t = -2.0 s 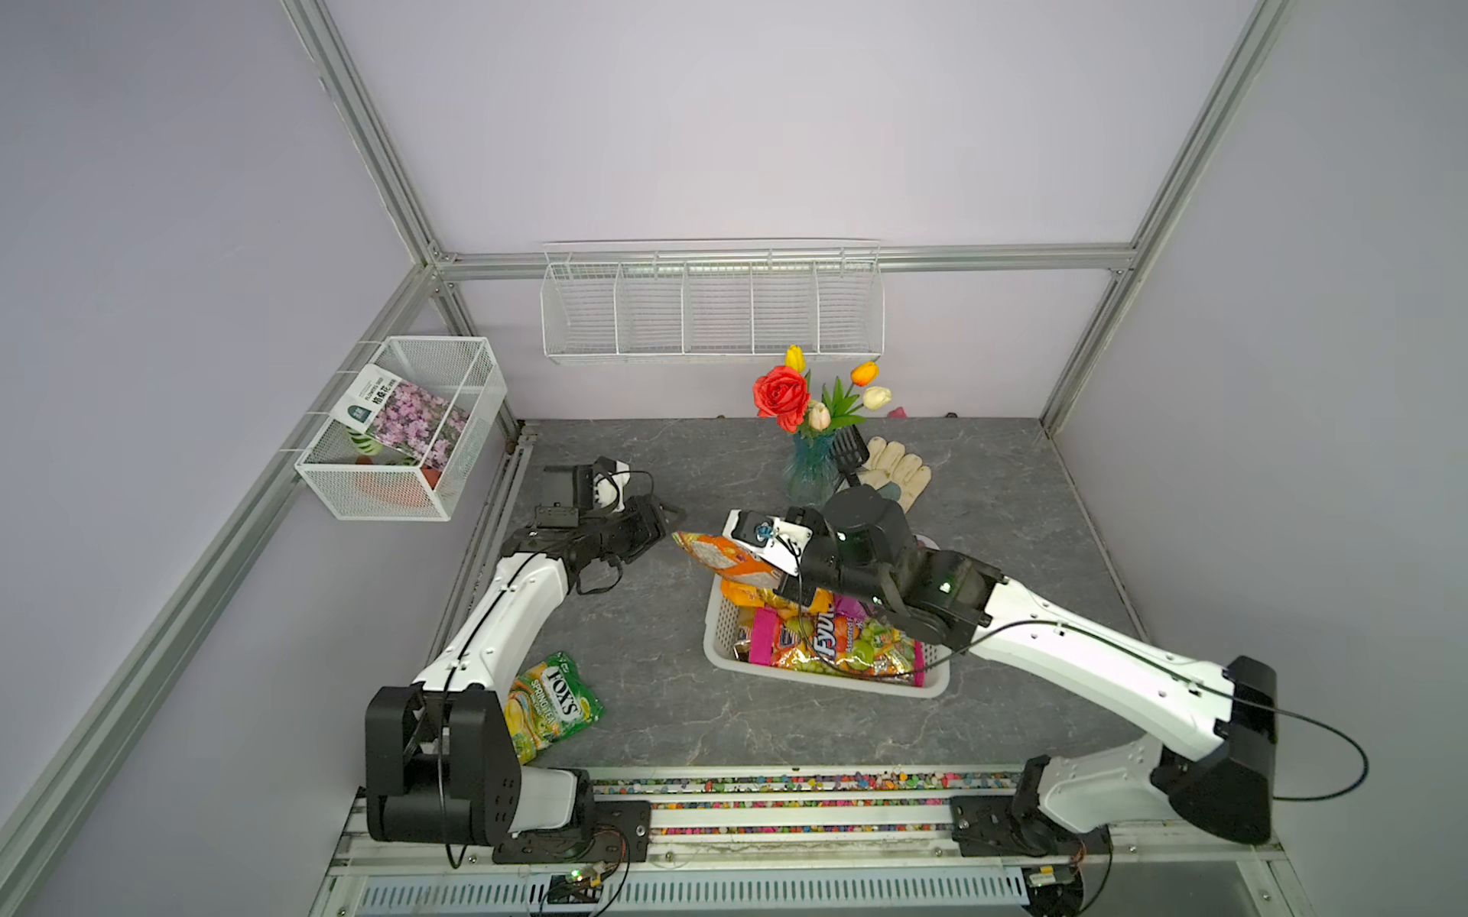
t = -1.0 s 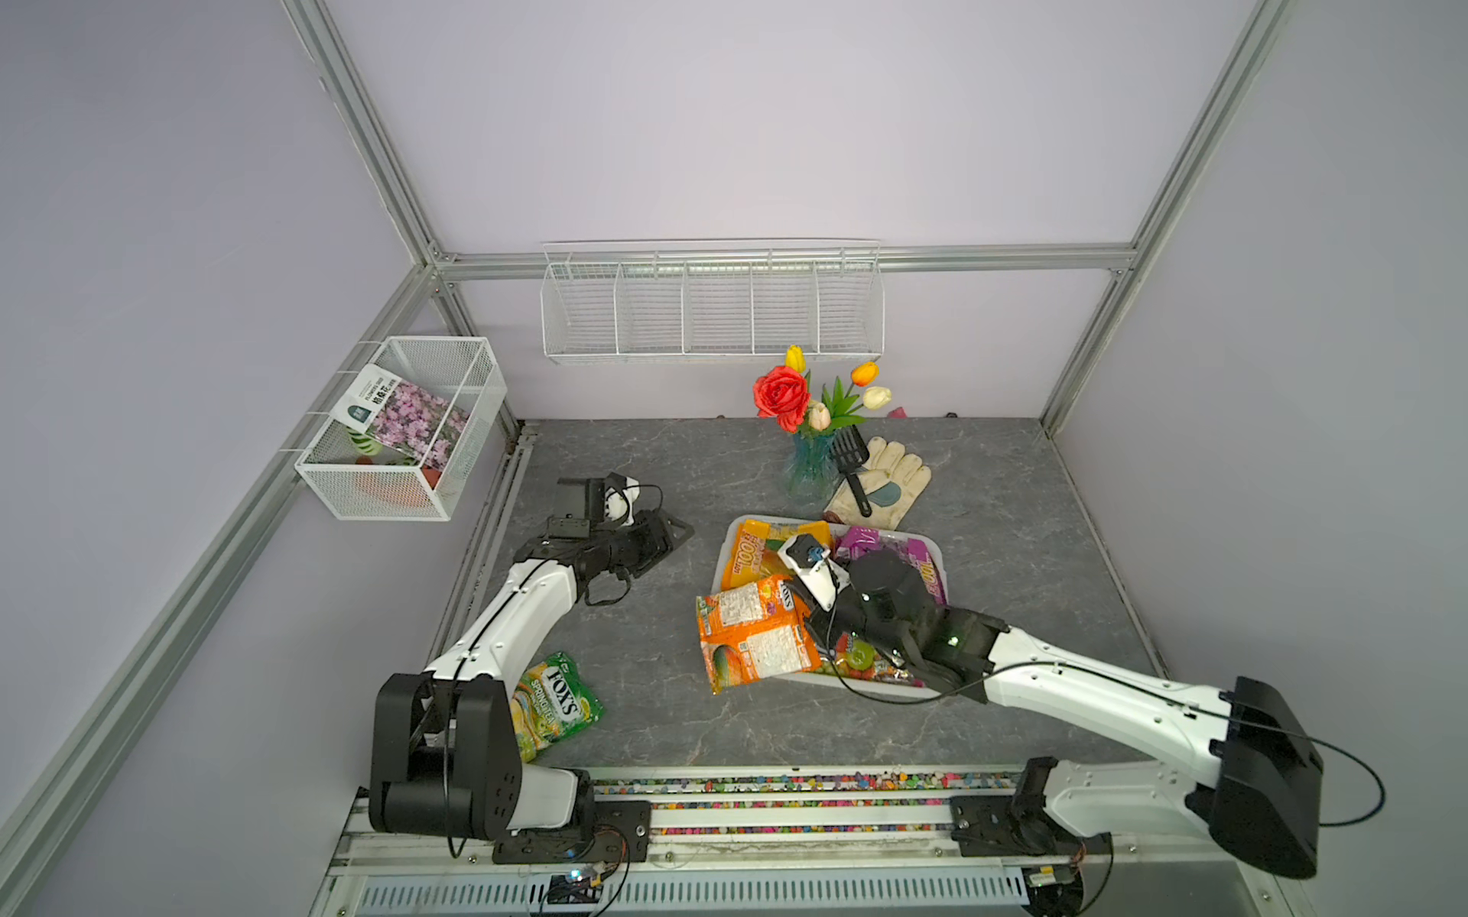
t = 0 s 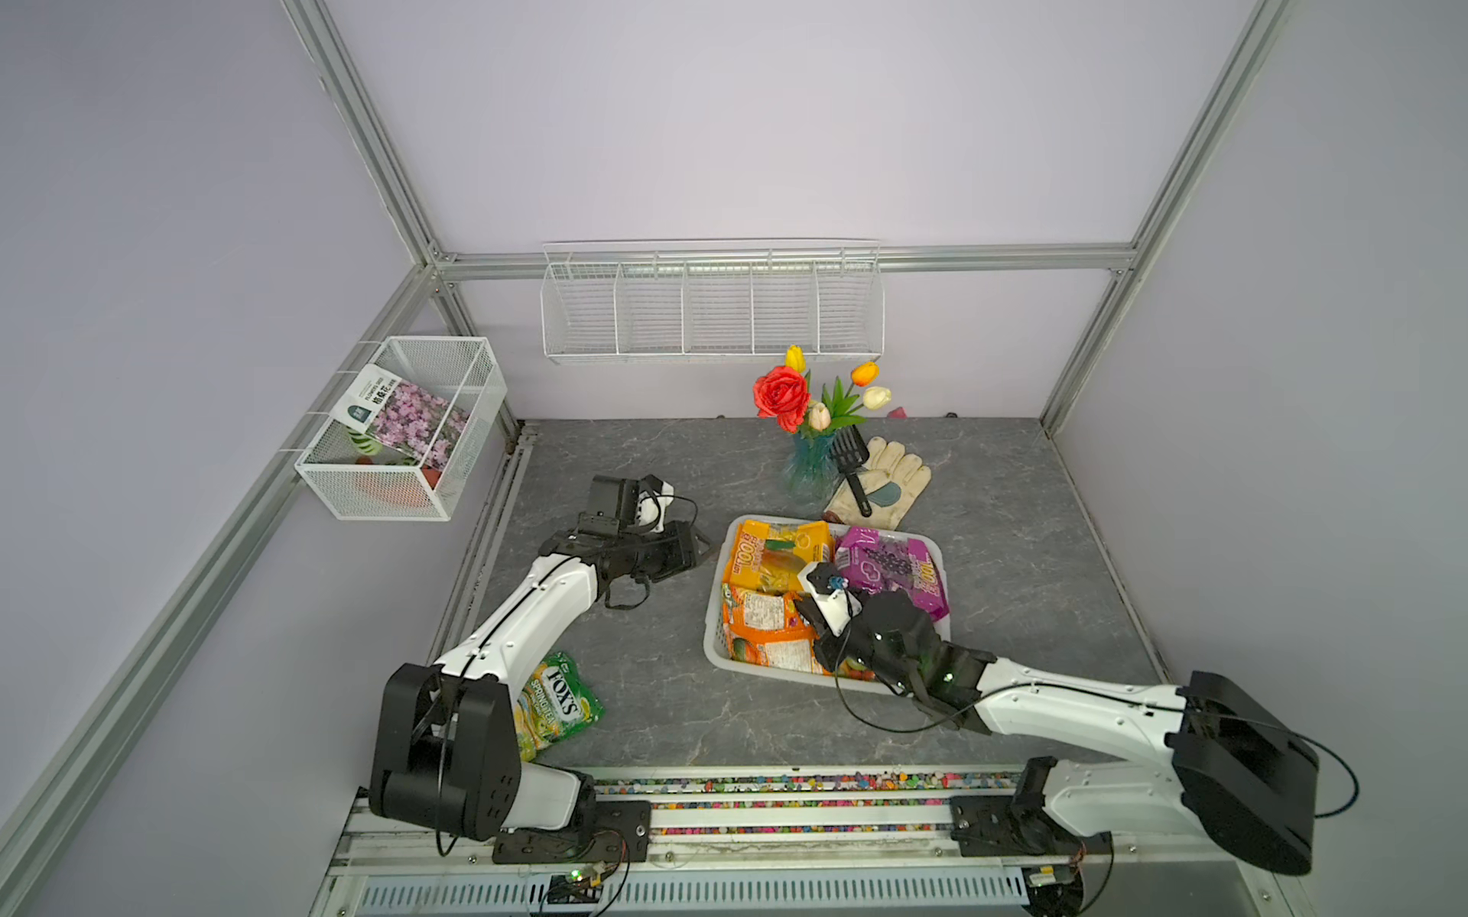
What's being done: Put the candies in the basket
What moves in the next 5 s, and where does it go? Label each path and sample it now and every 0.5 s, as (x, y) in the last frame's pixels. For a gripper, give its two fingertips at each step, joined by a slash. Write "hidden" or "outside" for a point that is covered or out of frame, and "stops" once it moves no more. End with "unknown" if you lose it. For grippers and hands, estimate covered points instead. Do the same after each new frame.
green Fox's candy bag: (541, 708) (541, 708) (541, 708) (542, 709) (544, 711) (548, 711) (550, 711) (553, 711) (570, 698) (601, 682) (615, 683)
robot's left gripper: (693, 557)/(715, 548) (608, 560)/(635, 538) (514, 652)/(545, 599) (513, 701)/(532, 642) (514, 718)/(522, 662) (530, 727)/(531, 672) (565, 715)/(561, 661) (570, 715)/(564, 661) (540, 673)/(544, 608) (563, 642)/(575, 584) (568, 664)/(580, 608)
robot's right gripper: (794, 604)/(794, 604) (818, 616)/(832, 599) (698, 668)/(698, 638) (614, 720)/(609, 691) (592, 729)/(595, 686) (596, 719)/(601, 685) (593, 717)/(595, 696) (596, 704)/(596, 704) (621, 687)/(621, 687) (644, 621)/(644, 620) (636, 612)/(651, 585)

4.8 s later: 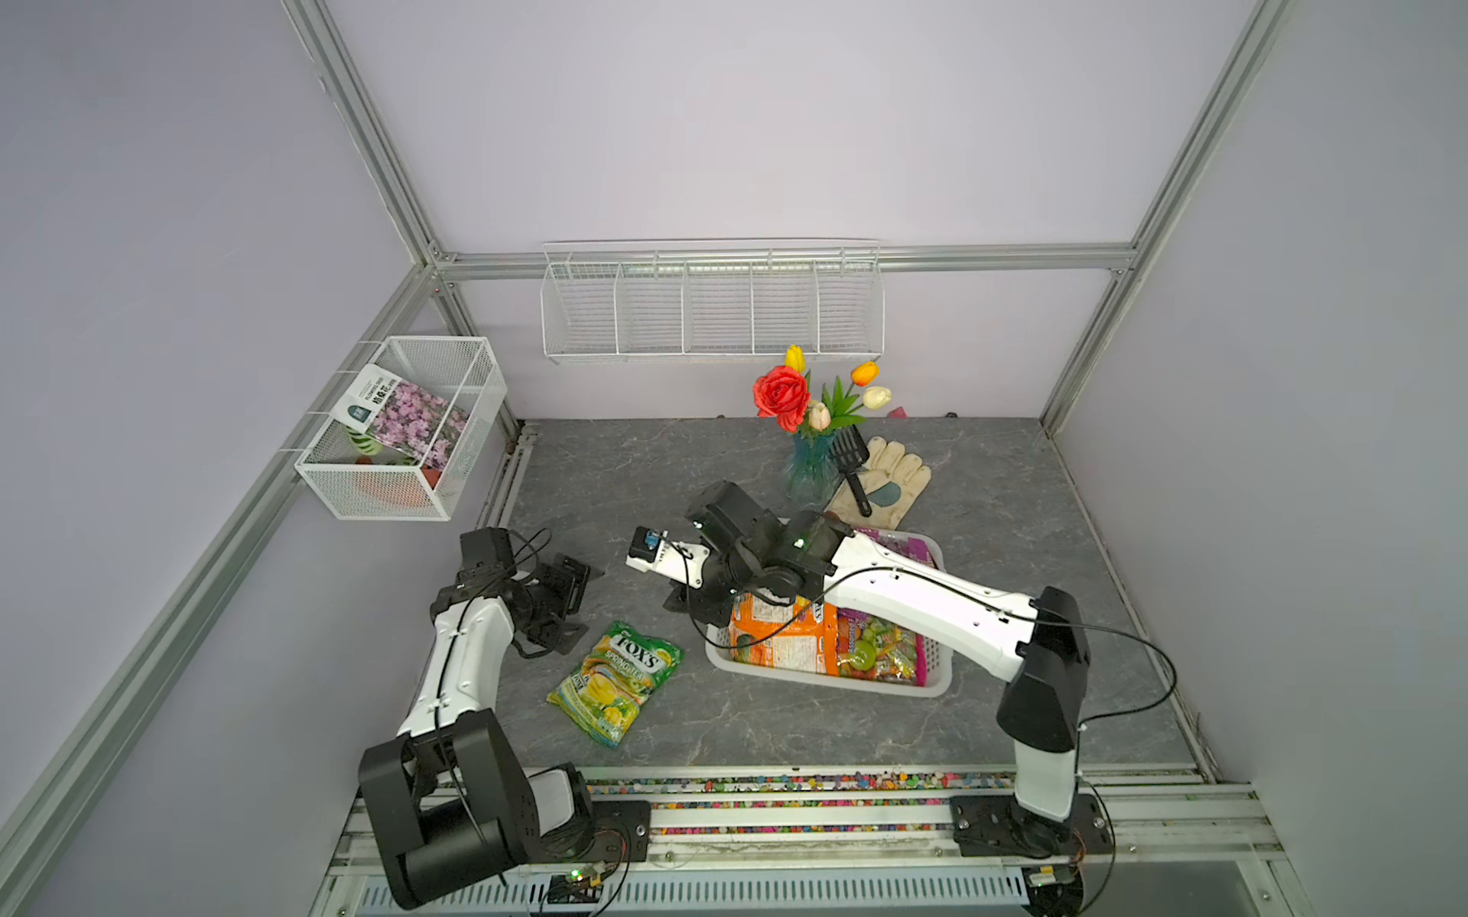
green Fox's candy bag: (615, 683) (615, 683) (619, 683) (619, 683) (615, 687) (615, 612) (679, 608) (782, 605) (836, 619) (875, 631) (878, 635)
robot's left gripper: (587, 626)/(601, 574) (544, 705)/(553, 646) (561, 738)/(567, 687) (577, 734)/(580, 686) (574, 735)/(578, 685) (526, 679)/(541, 618) (586, 585)/(619, 535) (671, 547)/(709, 512) (735, 565)/(772, 546) (791, 574)/(825, 581) (809, 580)/(840, 594)
robot's right gripper: (667, 609)/(672, 589) (624, 629)/(649, 603) (641, 639)/(669, 620) (651, 648)/(673, 635) (641, 659)/(641, 659) (622, 608)/(622, 607) (696, 600)/(697, 600) (819, 602)/(819, 601) (878, 616)/(878, 615) (916, 644)/(922, 644) (918, 646)/(937, 645)

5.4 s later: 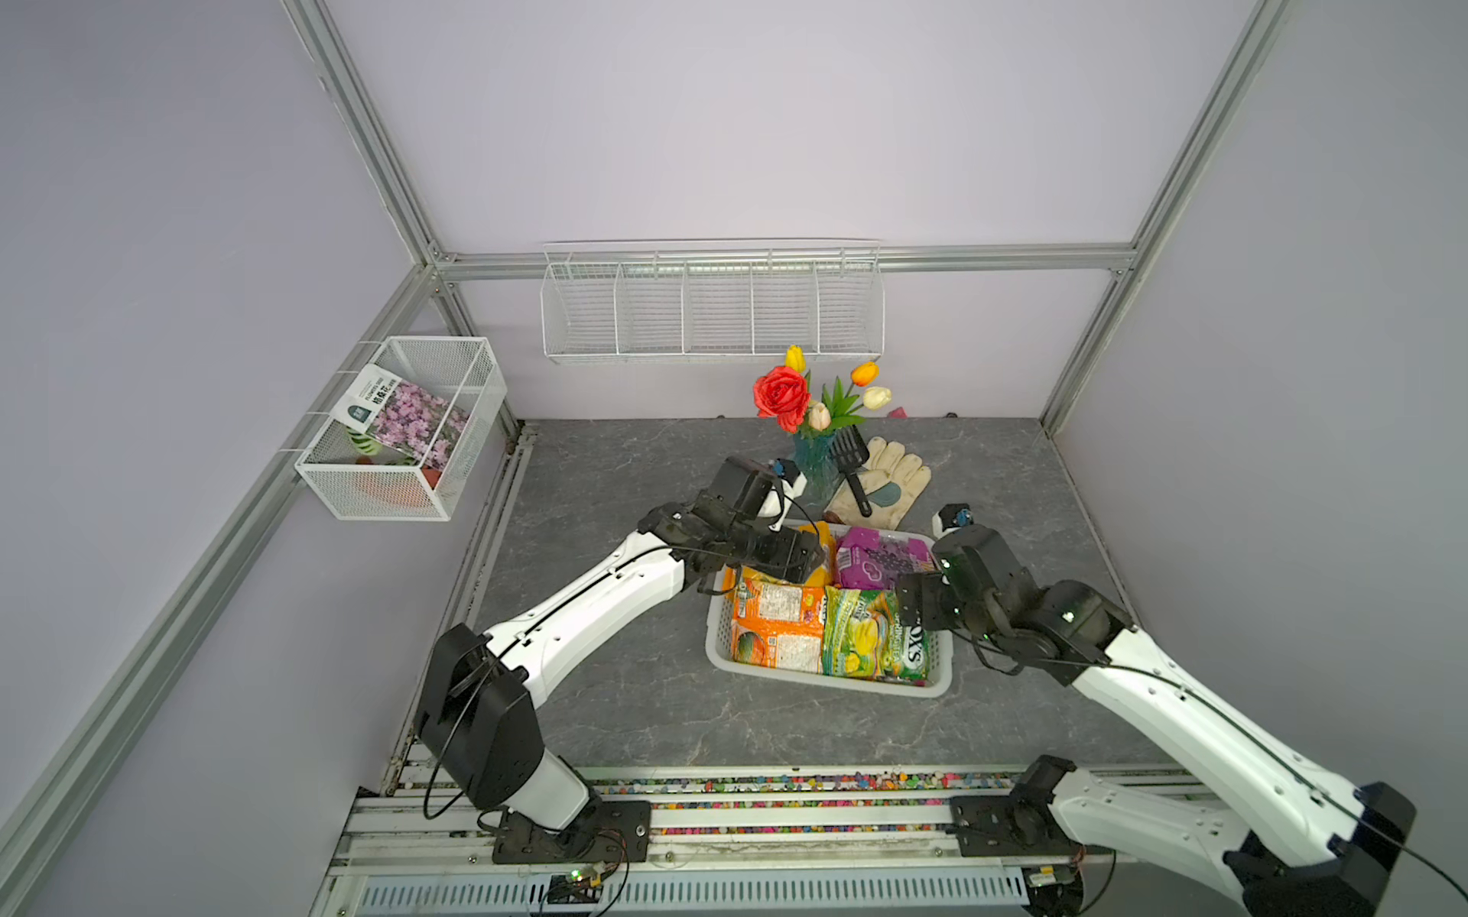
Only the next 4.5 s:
orange candy bag: (780, 626) (778, 626) (776, 626) (759, 640) (732, 688) stops
green Fox's candy bag: (878, 635) (877, 635) (875, 635) (858, 637) (830, 656) stops
white plastic basket: (828, 605) (827, 605) (826, 605) (810, 612) (778, 649) stops
yellow candy bag: (778, 566) (778, 566) (778, 566) (755, 573) (709, 614) stops
purple candy bag: (885, 573) (884, 573) (882, 573) (858, 575) (812, 591) stops
robot's left gripper: (778, 542)/(821, 557) (687, 538)/(728, 530) (698, 570)/(728, 565) (684, 594)/(711, 590) (585, 586)/(630, 568) (578, 537)/(632, 524) (563, 550)/(623, 547) (572, 545)/(628, 546) (562, 543)/(618, 537) (560, 543)/(615, 536)
robot's right gripper: (899, 587)/(961, 583) (951, 589)/(997, 606) (931, 612)/(951, 617) (903, 614)/(913, 615) (868, 620)/(882, 618) (923, 539)/(983, 537) (969, 580)/(1027, 586) (939, 553)/(992, 550) stops

